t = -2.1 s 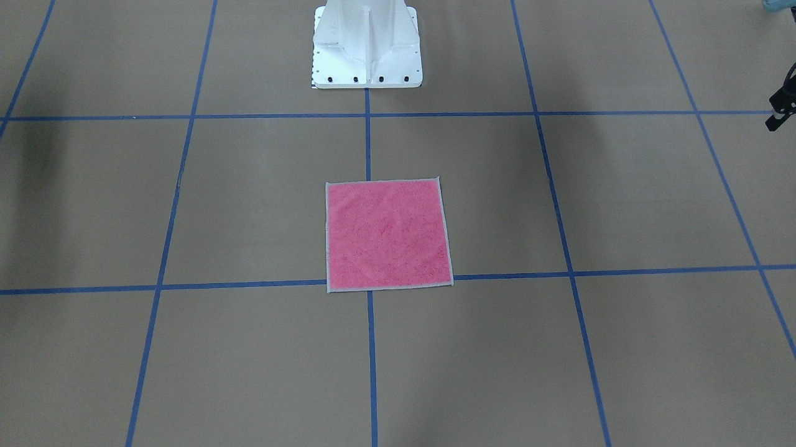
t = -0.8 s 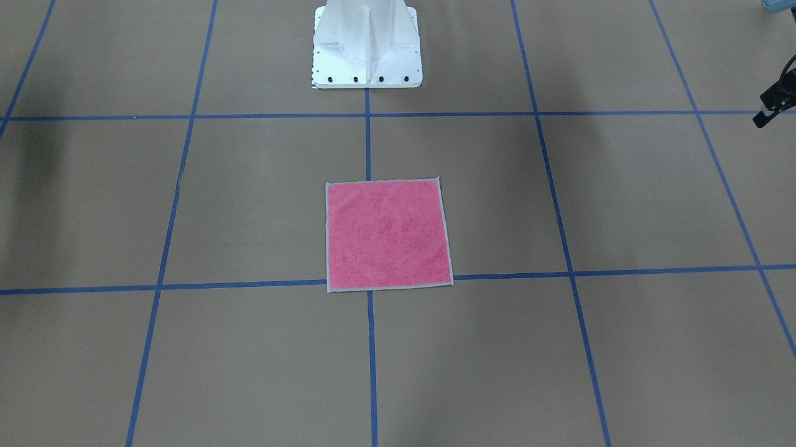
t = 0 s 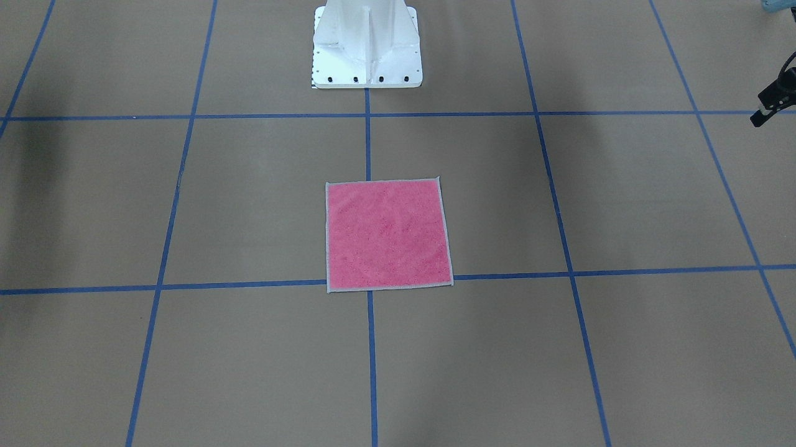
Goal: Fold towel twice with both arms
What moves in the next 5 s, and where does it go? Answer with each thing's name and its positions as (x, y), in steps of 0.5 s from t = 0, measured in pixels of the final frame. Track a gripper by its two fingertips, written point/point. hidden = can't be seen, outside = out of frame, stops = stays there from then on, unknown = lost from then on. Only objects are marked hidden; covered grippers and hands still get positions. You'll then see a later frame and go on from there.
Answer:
robot's left gripper: outside/(754, 125) outside/(752, 127) (737, 143)/(698, 145) (636, 157)/(599, 162) (564, 161)/(526, 168) (544, 162)/(507, 169) stops
robot's right gripper: outside outside (68, 209)/(27, 209) (194, 199)/(159, 193) (306, 179)/(273, 169) (345, 185)/(315, 173) (341, 191)/(316, 180) (343, 192)/(321, 182) (343, 193)/(324, 185) (339, 192)/(330, 188) (335, 186)/(335, 186)

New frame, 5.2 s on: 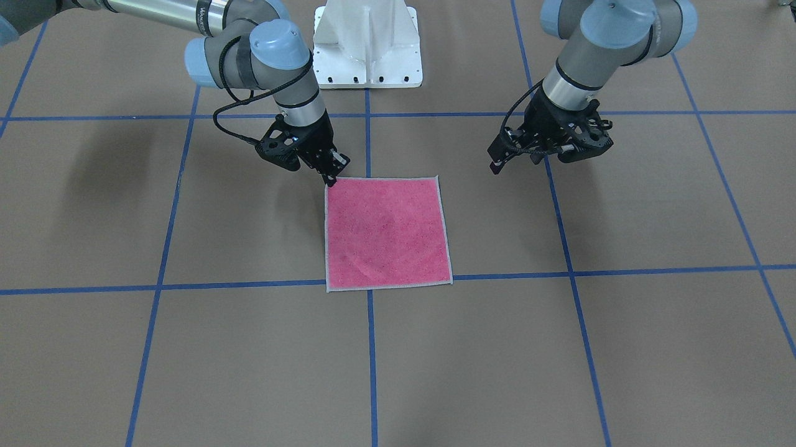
pink and grey towel: (387, 232) (381, 226) (376, 220) (372, 215) (372, 215) (372, 215) (372, 215) (372, 215) (372, 221) (371, 227) (371, 234)
robot's left gripper: (531, 163)/(494, 171) (515, 162)/(478, 171) (486, 164)/(450, 175) (457, 159)/(423, 170) (441, 160)/(412, 169) (436, 163)/(417, 169) (433, 165)/(416, 171) (427, 168)/(423, 170) (419, 164)/(419, 164) (413, 174)/(412, 174) (413, 209)/(413, 209)
robot's right gripper: (333, 184)/(332, 184) (330, 177)/(330, 176) (328, 164)/(328, 164) (327, 163)/(327, 162) (328, 162)/(328, 161) (328, 161)/(328, 161) (328, 161)/(327, 161) (327, 162)/(326, 162) (324, 165)/(324, 165) (314, 181)/(314, 181) (324, 212)/(324, 211)

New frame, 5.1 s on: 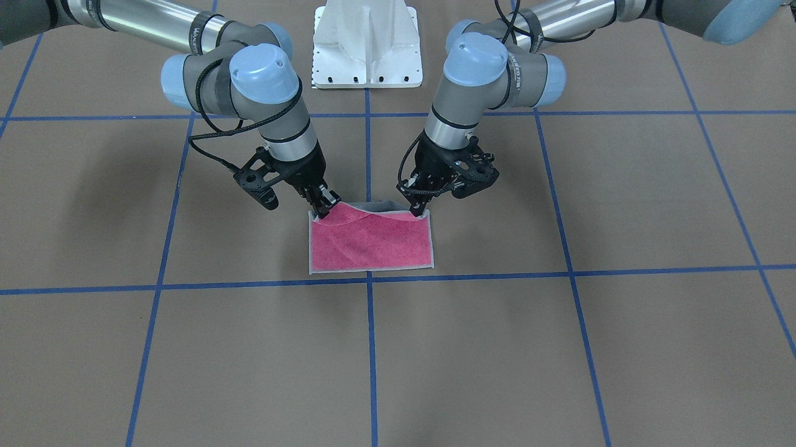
robot's left gripper: (415, 213)/(415, 213) (426, 230)/(425, 230) (424, 239)/(424, 239) (426, 246)/(426, 246) (430, 249)/(429, 249) (450, 245)/(425, 260) (455, 236)/(423, 255) stops
robot's right gripper: (324, 215)/(324, 215) (326, 234)/(325, 234) (324, 249)/(324, 249) (330, 256)/(330, 256) (327, 262)/(326, 261) (329, 281)/(310, 264) (326, 272)/(297, 247) (327, 249)/(303, 225) (325, 242)/(309, 226) (321, 241)/(310, 228) (315, 234)/(315, 234)

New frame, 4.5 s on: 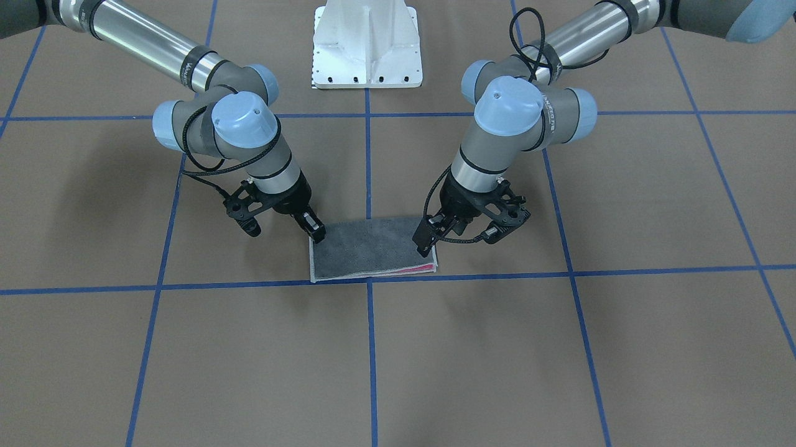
pink and grey towel: (373, 248) (373, 245) (375, 237) (379, 217) (383, 197) (391, 189) (397, 186) stops
robot's left gripper: (455, 234)/(422, 253) (455, 234)/(422, 253) (454, 233)/(422, 252) (454, 233)/(422, 252) (454, 223)/(421, 242) (456, 219)/(423, 238) (455, 218)/(422, 237) (459, 213)/(426, 231) (448, 175)/(419, 191) (435, 140)/(411, 154) (423, 127)/(402, 140)
robot's right gripper: (321, 241)/(310, 228) (315, 234)/(315, 234) (321, 214)/(320, 214) (341, 172)/(341, 172) (368, 147)/(367, 147) (390, 140)/(390, 139) (399, 137)/(399, 137) (401, 145)/(388, 131) (366, 170)/(346, 144) (322, 203)/(299, 178) (313, 210)/(290, 185)

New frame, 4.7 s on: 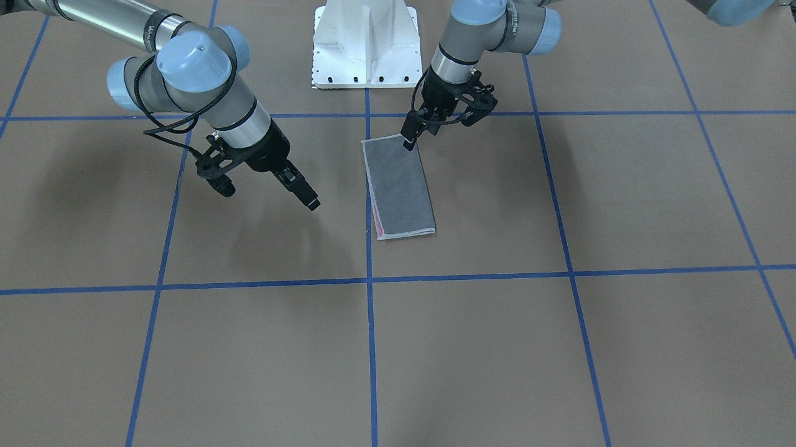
pink and grey towel: (399, 185) (399, 185) (399, 185) (399, 185) (399, 185) (401, 186) (403, 193) (405, 202) (406, 213) (403, 230) (399, 239)
robot's left gripper: (431, 135)/(408, 149) (419, 125)/(400, 137) (416, 128)/(400, 138) (415, 132)/(402, 141) (408, 136)/(408, 137) (409, 134)/(409, 134) (416, 142)/(415, 142) (428, 164)/(428, 164) (412, 182)/(412, 182) (405, 216)/(405, 216) (387, 233)/(387, 233)
robot's right gripper: (316, 207)/(294, 182) (312, 210)/(289, 186) (308, 212)/(286, 187) (306, 212)/(284, 187) stops

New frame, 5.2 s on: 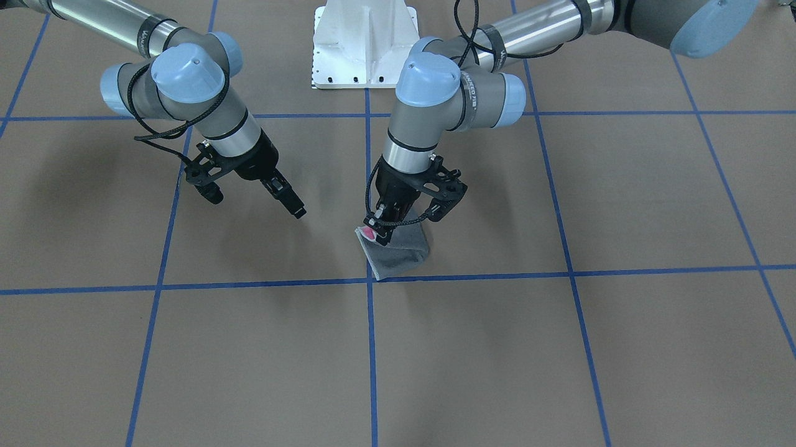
robot's left gripper: (383, 242)/(382, 243) (387, 265)/(386, 266) (380, 278)/(379, 279) (381, 275)/(361, 293) (409, 235)/(382, 259) (440, 219)/(415, 242) (445, 217)/(421, 240) stops
robot's right gripper: (302, 215)/(280, 190) (302, 214)/(281, 189) (302, 214)/(280, 189) (303, 216)/(281, 191) (325, 226)/(303, 201) (360, 246)/(336, 221) (375, 252)/(352, 231) (374, 256)/(352, 239) (374, 263)/(355, 248) (372, 260)/(364, 254) (367, 243)/(366, 242)

